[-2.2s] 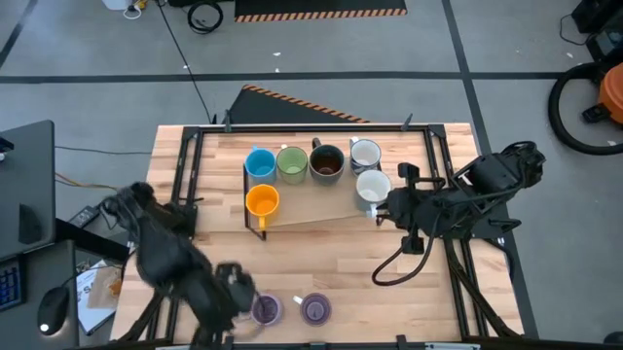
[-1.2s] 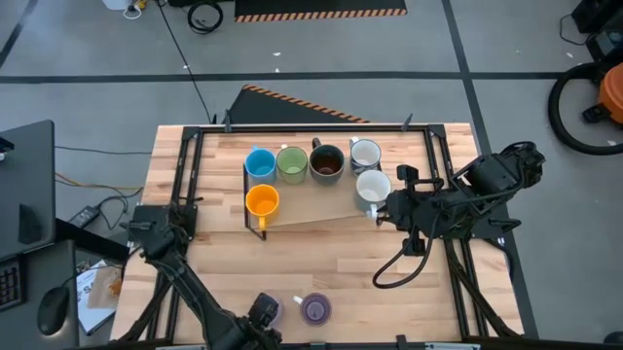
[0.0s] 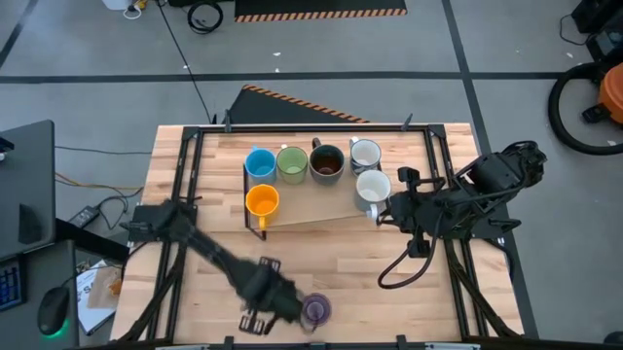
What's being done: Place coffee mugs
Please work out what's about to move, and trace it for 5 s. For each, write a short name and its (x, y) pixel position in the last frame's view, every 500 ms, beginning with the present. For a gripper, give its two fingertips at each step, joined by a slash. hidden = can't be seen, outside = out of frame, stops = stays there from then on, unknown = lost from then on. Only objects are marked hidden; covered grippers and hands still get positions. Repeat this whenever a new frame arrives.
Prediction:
lavender mug: (290, 302) (306, 259) (311, 214) (303, 205) (300, 202) (300, 202) (300, 202) hidden (300, 202) stops
robot's left gripper: (263, 299)/(263, 301) (299, 267)/(299, 269) (313, 222)/(313, 223) (306, 215)/(306, 217) (303, 212)/(304, 214) (306, 205)/(310, 215) (313, 196)/(317, 206) (327, 230)/(327, 241) (319, 239)/(319, 248) (317, 246)/(317, 256) (317, 263)/(316, 271)
robot's right gripper: (381, 223)/(381, 216) (382, 219)/(381, 213) (380, 214)/(380, 208) (379, 215)/(379, 209) (378, 215)/(378, 209) (381, 216)/(381, 210) (406, 193)/(405, 187) (429, 177)/(427, 172) (433, 169)/(432, 164) (435, 146)/(435, 142) (435, 146)/(435, 142)

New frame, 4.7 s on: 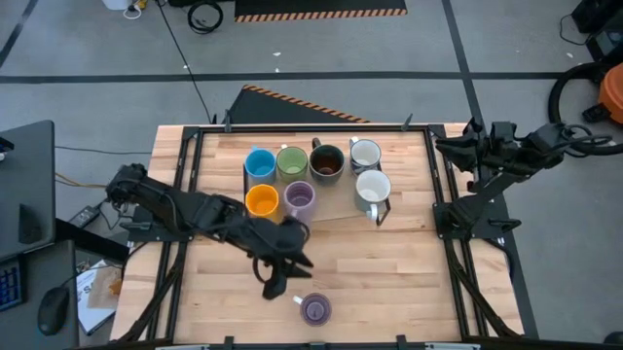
robot's left gripper: (313, 267)/(312, 276) (315, 267)/(314, 276) (312, 274)/(311, 282) (299, 322)/(300, 330) (318, 327)/(322, 334) (325, 318)/(330, 324) (325, 319)/(333, 328) (316, 317)/(322, 326) (295, 293)/(294, 304) (295, 291)/(292, 301) (299, 304)/(295, 314)

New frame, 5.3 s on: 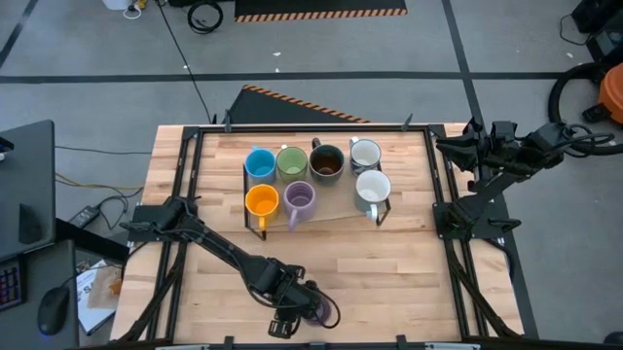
robot's left gripper: (297, 306)/(295, 316) (299, 298)/(296, 308) (296, 311)/(295, 321) (299, 313)/(298, 323) (300, 312)/(299, 323) (296, 304)/(297, 314) (319, 314)/(319, 325) (314, 316)/(311, 329) stops

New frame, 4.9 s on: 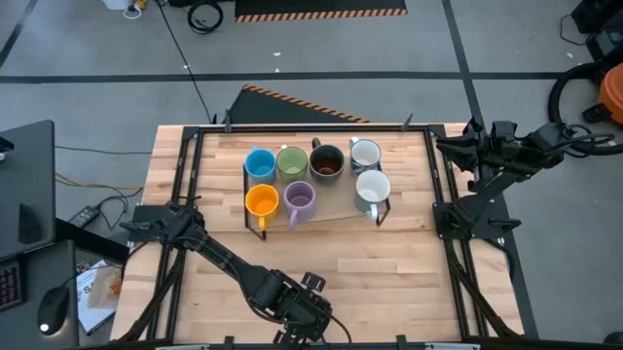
robot's left gripper: (316, 313)/(310, 326) (315, 313)/(310, 326) (313, 309)/(309, 323) (318, 301)/(314, 315) (323, 302)/(320, 316) (323, 302)/(320, 316) (314, 310)/(310, 324) (308, 317)/(302, 330) (305, 321)/(298, 332) (306, 319)/(299, 331) (311, 319)/(303, 330)
robot's right gripper: (435, 146)/(435, 141) (435, 145)/(435, 141) (435, 145)/(435, 141) (435, 145)/(435, 141) (435, 146)/(435, 141) (435, 145)/(435, 141) (435, 145)/(435, 141) (435, 146)/(435, 141) (444, 143)/(442, 140) (447, 155)/(444, 151) (444, 158)/(441, 155)

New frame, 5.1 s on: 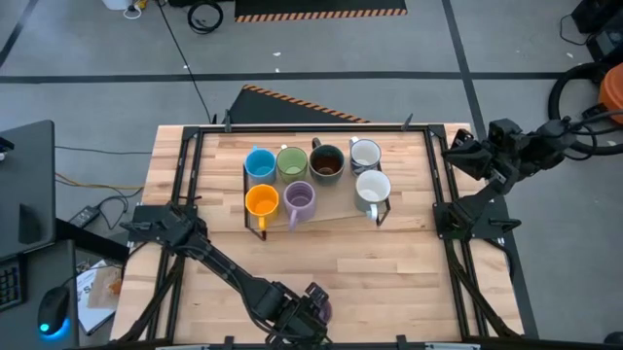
purple mug with white handle: (314, 309) (315, 309) hidden hidden hidden hidden (332, 278) (332, 278) (332, 278) (333, 278) hidden
robot's left gripper: (313, 319)/(305, 330) (314, 316)/(307, 326) (317, 304)/(316, 305) (327, 285)/(327, 287) (330, 288)/(330, 295) (343, 285)/(342, 297) (327, 288)/(321, 298) (327, 287)/(321, 294) (327, 285)/(321, 292) (327, 284)/(322, 291) (330, 286)/(328, 288)

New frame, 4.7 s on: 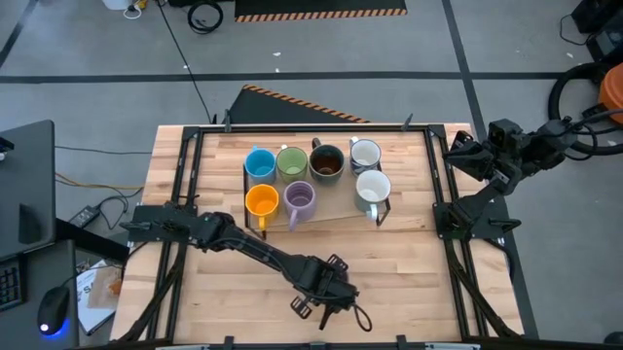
purple mug with white handle: (333, 278) hidden hidden (350, 237) (345, 225) (336, 212) (336, 208) (336, 206) stops
robot's left gripper: (328, 285)/(323, 292) (332, 281)/(331, 282) (339, 265)/(339, 266) (349, 245)/(349, 247) (342, 239)/(341, 241) (331, 226)/(331, 227) (332, 221)/(332, 223) stops
robot's right gripper: (446, 160)/(442, 157) (445, 160)/(442, 157) (445, 160)/(442, 157) (445, 160)/(442, 157) (445, 160)/(442, 157) (439, 163)/(436, 160) (401, 212)/(401, 210) (383, 237)/(383, 237) (358, 245)/(360, 237) (343, 237)/(349, 221) (333, 232)/(338, 221)

